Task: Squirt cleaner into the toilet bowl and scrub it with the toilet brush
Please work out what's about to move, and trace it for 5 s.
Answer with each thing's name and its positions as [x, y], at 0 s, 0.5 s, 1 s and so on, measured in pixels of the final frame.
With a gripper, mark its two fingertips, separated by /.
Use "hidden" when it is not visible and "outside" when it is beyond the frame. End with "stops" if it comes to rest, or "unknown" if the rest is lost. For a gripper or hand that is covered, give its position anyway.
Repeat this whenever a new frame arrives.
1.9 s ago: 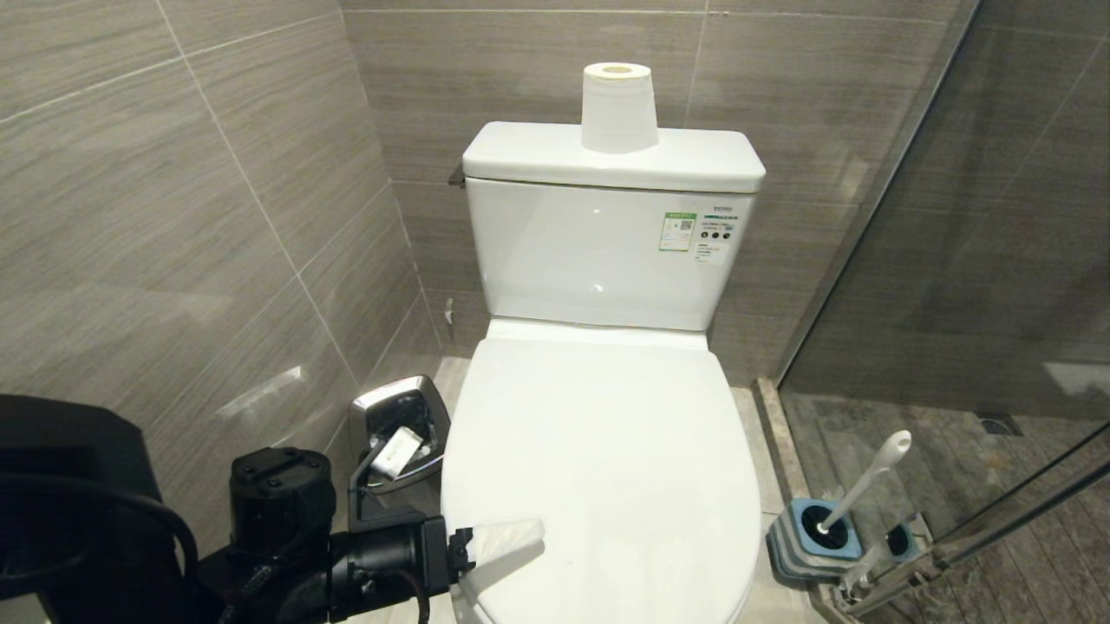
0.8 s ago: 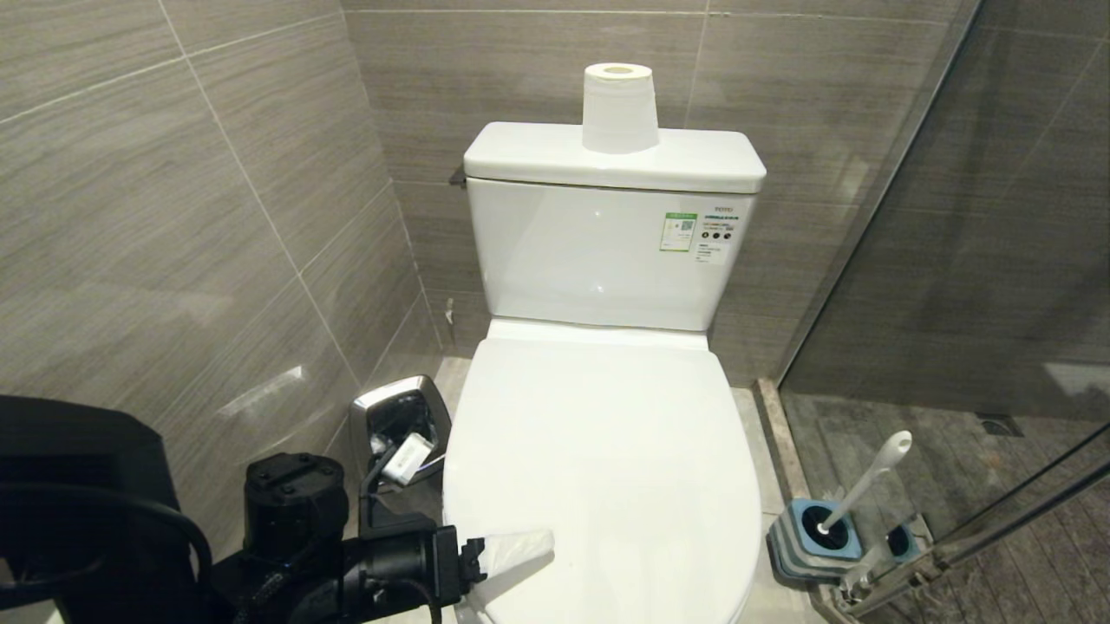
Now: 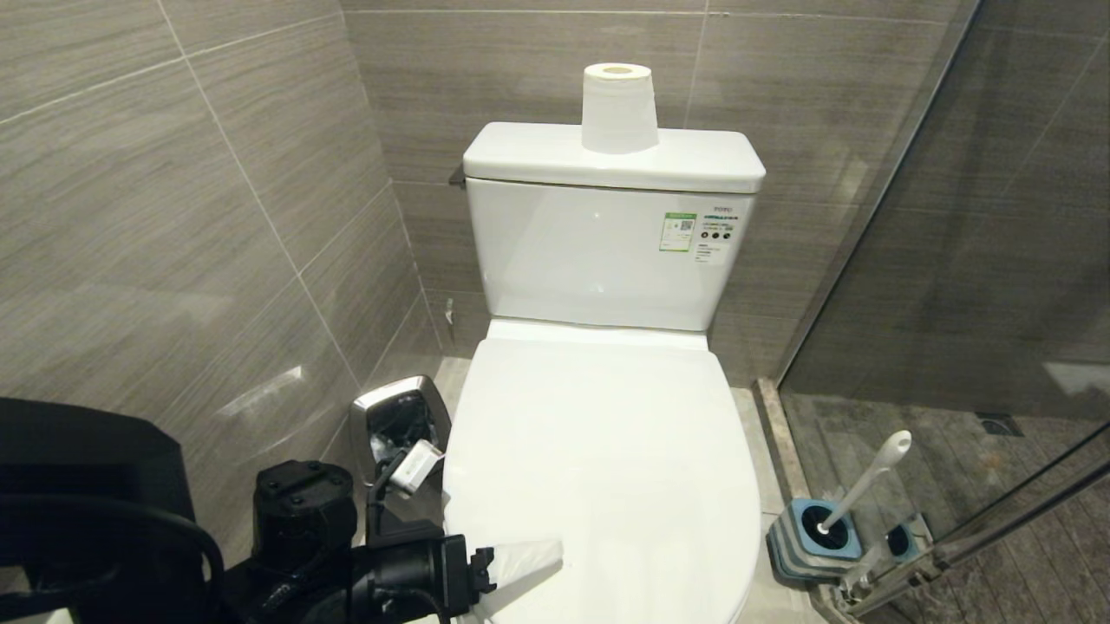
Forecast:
white toilet lid and seat: [602, 499] [604, 503] [604, 500] [605, 492] [606, 486] [606, 483] [607, 479] [607, 475] [607, 471] stops
robot's left gripper: [517, 542]/[563, 546] [526, 556]/[576, 563] [520, 536]/[568, 538] [518, 517]/[564, 519] [522, 502]/[569, 503] [521, 500]/[568, 498] [522, 497]/[568, 494] [521, 487]/[566, 485] [526, 491]/[572, 491] [527, 491]/[573, 492] [514, 485]/[558, 471]
robot's right gripper: outside outside [996, 428]/[998, 429] [962, 559]/[963, 560] [908, 579]/[909, 580] [839, 527]/[840, 527] [796, 526]/[797, 527] [779, 517]/[780, 517] [763, 493]/[764, 494] [745, 489]/[745, 489] [744, 483]/[744, 483]

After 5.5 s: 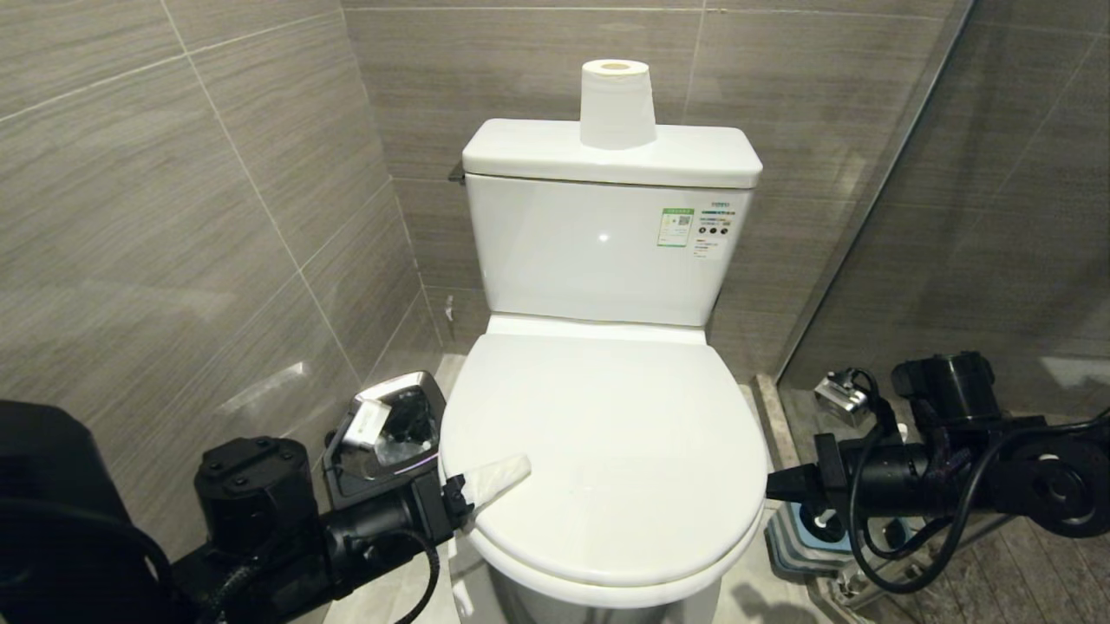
robot's left gripper: [484, 484]/[527, 463] [468, 484]/[506, 455] [428, 449]/[461, 412] [368, 419]/[401, 382] [347, 390]/[396, 378] [291, 341]/[353, 341] [251, 284]/[298, 290] [195, 252]/[197, 252] [36, 222]/[37, 221] outside outside
robot's right gripper: [744, 480]/[745, 480] [744, 477]/[745, 478] [745, 476]/[745, 476] [746, 475]/[746, 476] [746, 476]/[747, 476] [746, 472]/[746, 472] [747, 470]/[747, 471] [748, 467]/[749, 468] [748, 457]/[748, 458] stops

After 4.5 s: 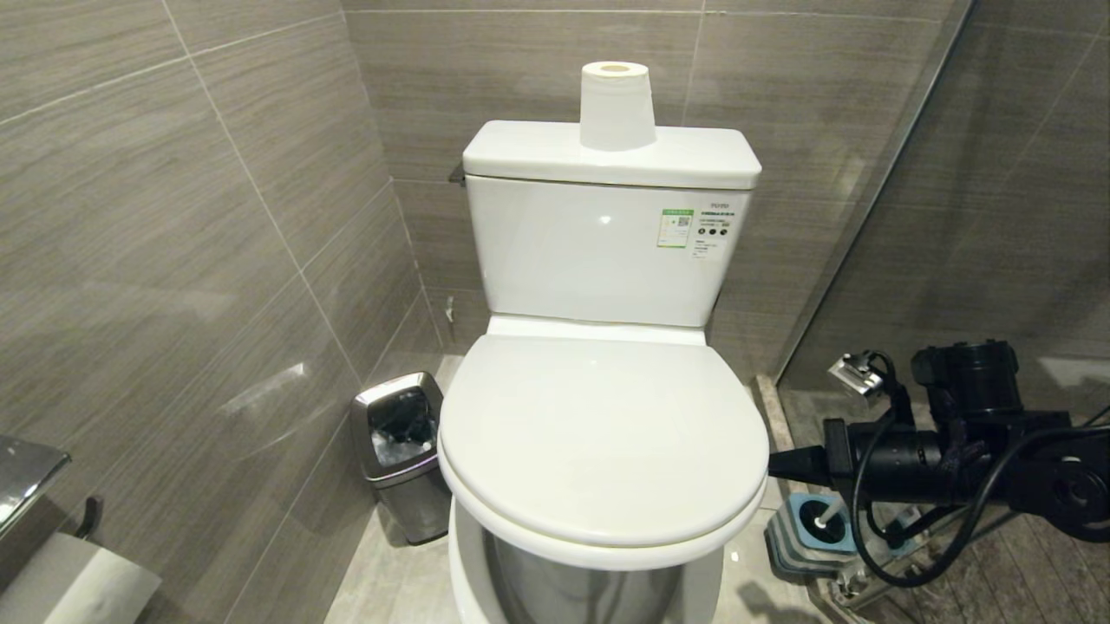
white toilet lid and seat: [604, 447] [604, 446] [604, 446] [604, 447] [604, 447] [605, 429] [600, 483] [598, 503] stops
robot's right gripper: [750, 458]/[750, 458] [754, 455]/[754, 455] [755, 449]/[755, 450] [754, 449]/[754, 450] [755, 450]/[755, 451] [759, 430]/[759, 430] [776, 385]/[776, 385] [779, 413]/[779, 414] [816, 516]/[817, 516] [764, 527]/[764, 527] [759, 552]/[760, 552]

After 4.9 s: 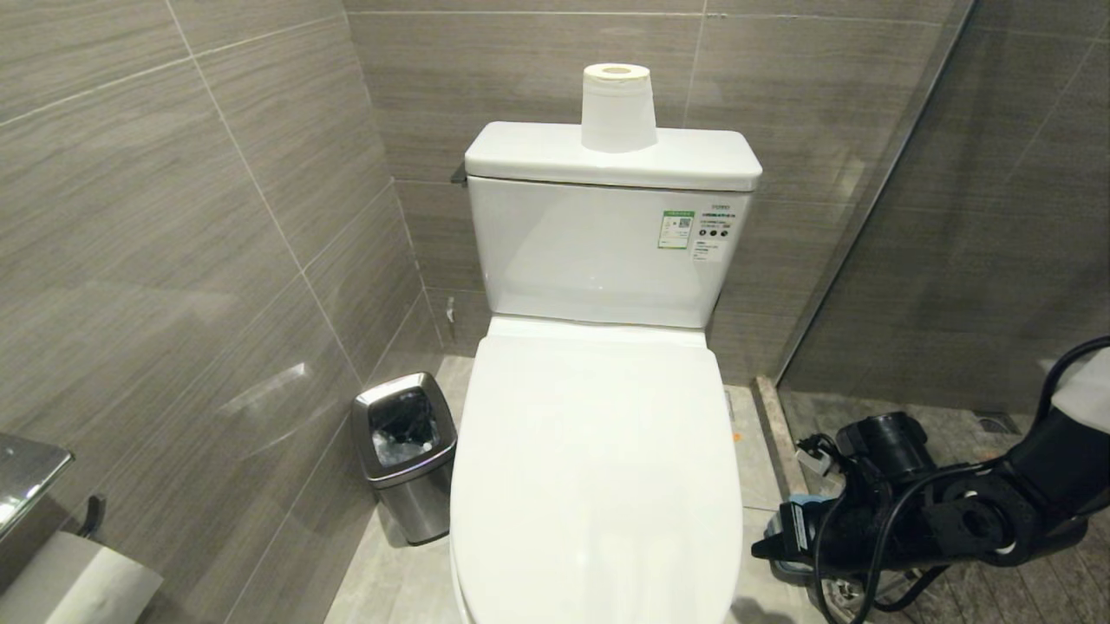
white toilet lid and seat: [597, 504] [597, 504] [597, 494] [597, 475] [597, 456] [605, 378] [608, 295] [610, 249] [610, 216] [609, 197] [607, 193]
robot's right gripper: [759, 549]/[760, 550] [747, 547]/[748, 548] [728, 535]/[728, 535] [706, 479]/[706, 479] [706, 434]/[706, 434] [721, 378]/[721, 378] [737, 322]/[737, 322] [741, 283]/[742, 283] [736, 243]/[737, 243] [720, 216]/[720, 217] [711, 220]/[711, 220]

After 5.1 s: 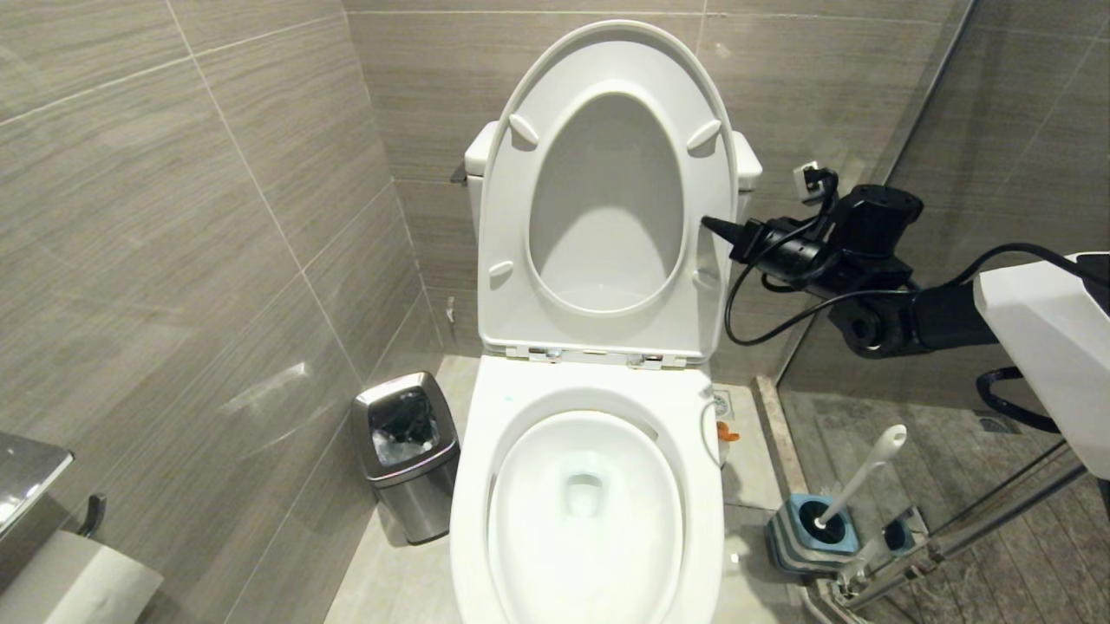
robot's right gripper: [710, 219]/[711, 219] [712, 211]/[712, 212] [724, 190]/[725, 190] [776, 145]/[776, 145] [899, 127]/[900, 127] [1077, 105]/[1078, 106] outside outside outside outside outside

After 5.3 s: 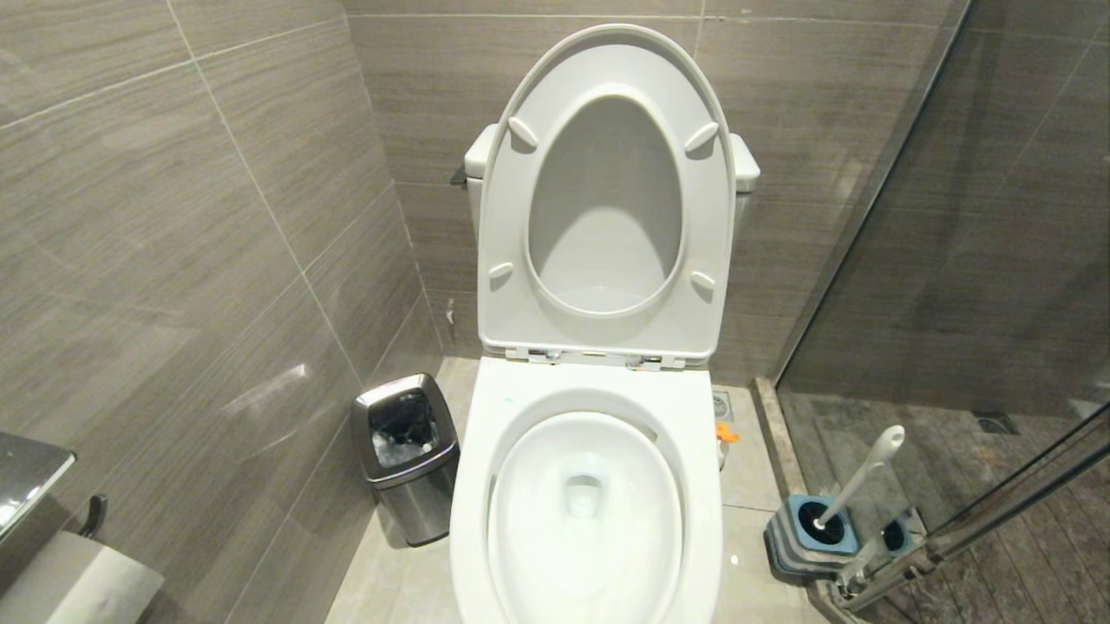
robot's right gripper: outside outside outside outside outside outside outside [1102, 241]/[1104, 241] [1040, 255]/[1042, 255] [1039, 260]/[1041, 260] [1033, 271]/[1036, 271]

